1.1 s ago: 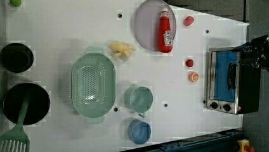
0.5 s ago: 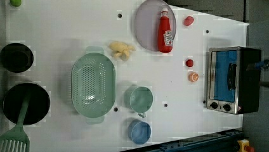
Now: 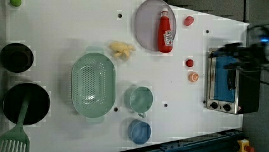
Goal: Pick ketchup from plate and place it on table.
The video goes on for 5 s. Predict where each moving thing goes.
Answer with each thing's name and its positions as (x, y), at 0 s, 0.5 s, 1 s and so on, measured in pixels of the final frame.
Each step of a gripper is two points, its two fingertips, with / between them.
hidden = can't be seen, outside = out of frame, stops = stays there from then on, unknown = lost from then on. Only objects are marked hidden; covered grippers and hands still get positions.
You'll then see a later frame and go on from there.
red ketchup bottle: (165, 33) (165, 33) (165, 33) (165, 33) (161, 31) (164, 28) (166, 28) (178, 29) (205, 28) (198, 45) (190, 62)
black robot gripper: (211, 55)/(224, 67) (178, 62)/(192, 67) (172, 50)/(187, 53) (165, 43)/(177, 46) (154, 45)/(168, 45) (156, 39)/(169, 40) (158, 38)/(171, 39) (171, 39)/(184, 40) (197, 36)/(212, 37) (189, 52)/(203, 54) (182, 68)/(195, 70)

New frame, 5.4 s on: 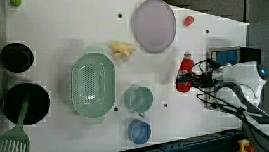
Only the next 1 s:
red ketchup bottle: (185, 74) (180, 74) (175, 74)
black robot gripper: (176, 80)/(189, 82) (182, 72)/(194, 77) (187, 64)/(199, 72)

